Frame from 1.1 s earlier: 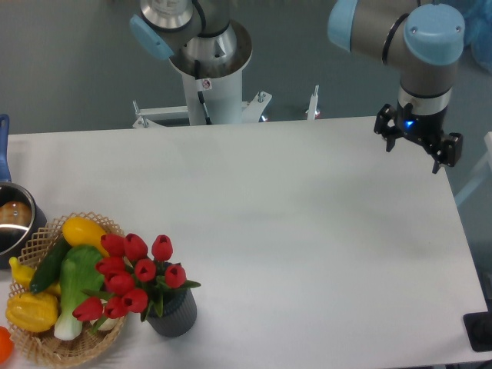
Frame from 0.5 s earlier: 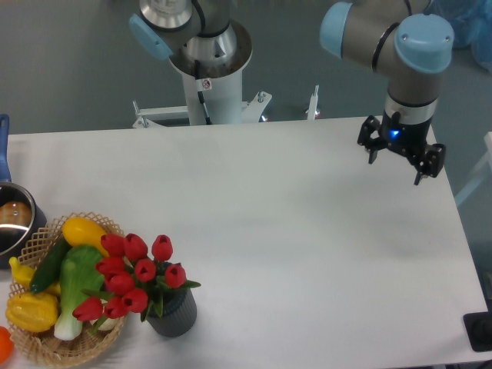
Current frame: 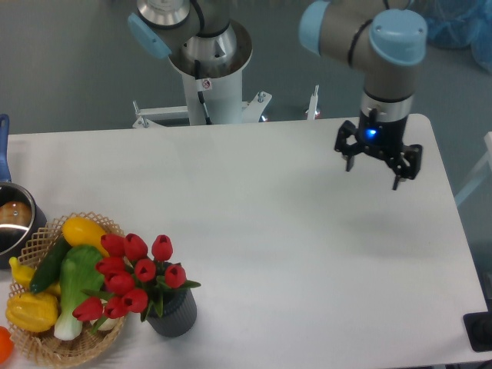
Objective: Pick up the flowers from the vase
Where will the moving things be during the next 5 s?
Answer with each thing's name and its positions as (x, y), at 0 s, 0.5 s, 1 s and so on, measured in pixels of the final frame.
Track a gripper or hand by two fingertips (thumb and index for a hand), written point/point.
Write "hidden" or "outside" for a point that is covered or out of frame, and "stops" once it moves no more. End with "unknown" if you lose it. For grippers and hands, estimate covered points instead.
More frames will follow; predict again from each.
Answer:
red tulip bouquet: (138, 280) (138, 280) (138, 280) (138, 280) (138, 280) (138, 280) (138, 280) (138, 279) (145, 283) (155, 276) (170, 259)
gripper: (397, 186)/(353, 170) (331, 195)/(290, 174) (261, 226)/(224, 197) (222, 250)/(187, 213) (201, 274)/(170, 233) (193, 287)/(163, 244) (177, 296)/(149, 252) (154, 286)/(144, 268) (161, 282)/(161, 282) (164, 272)/(164, 272) (179, 254)/(179, 254)

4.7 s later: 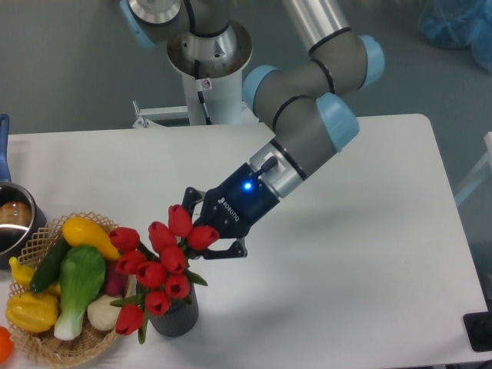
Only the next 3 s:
red tulip bouquet: (160, 269) (178, 251) (190, 232) (206, 212) (290, 210) (365, 222) (404, 239)
dark gray ribbed vase: (173, 302) (173, 300) (172, 296) (171, 292) (171, 292) (168, 275) (161, 245)
human hand: outside outside outside outside (174, 361)/(130, 330) (188, 310)/(140, 290) (185, 282)/(140, 256)
gripper: (171, 261)/(171, 261) (183, 249)/(183, 249) (192, 226)/(192, 226) (196, 218)/(196, 218) (279, 202)/(279, 202) (359, 232)/(359, 232) (408, 232)/(408, 232)

